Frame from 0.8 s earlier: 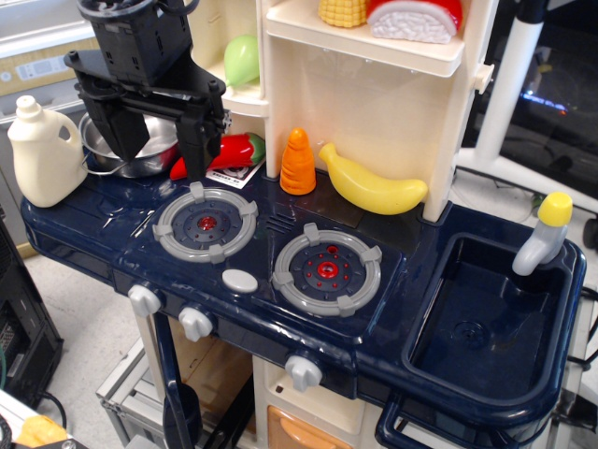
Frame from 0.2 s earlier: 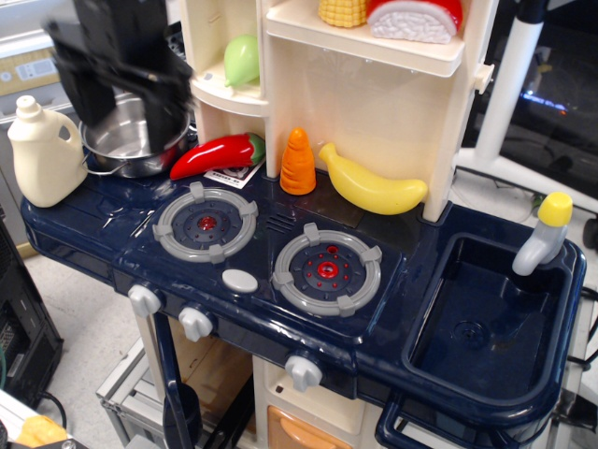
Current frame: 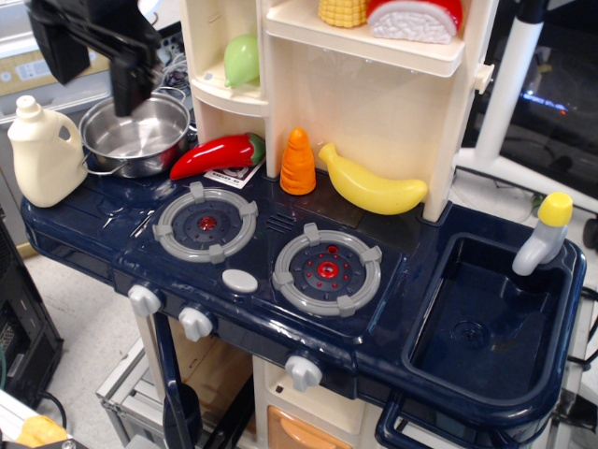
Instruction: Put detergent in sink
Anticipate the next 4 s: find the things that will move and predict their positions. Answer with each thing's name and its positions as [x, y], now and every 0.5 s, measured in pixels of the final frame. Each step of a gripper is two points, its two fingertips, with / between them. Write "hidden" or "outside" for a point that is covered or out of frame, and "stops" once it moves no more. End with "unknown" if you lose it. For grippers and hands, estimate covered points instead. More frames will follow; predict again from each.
cream detergent bottle: [47, 157] [47, 157] [47, 157] [48, 159] [53, 156] [143, 175] [311, 231] [414, 263] [476, 282]
black robot gripper: [67, 81]/[127, 113] [24, 77]/[78, 106] [7, 101]/[60, 125] [12, 121]/[58, 140] [24, 126]/[69, 141] [110, 153]/[167, 160] [273, 215]/[340, 210] [375, 249]/[443, 245] [436, 269]/[505, 267]

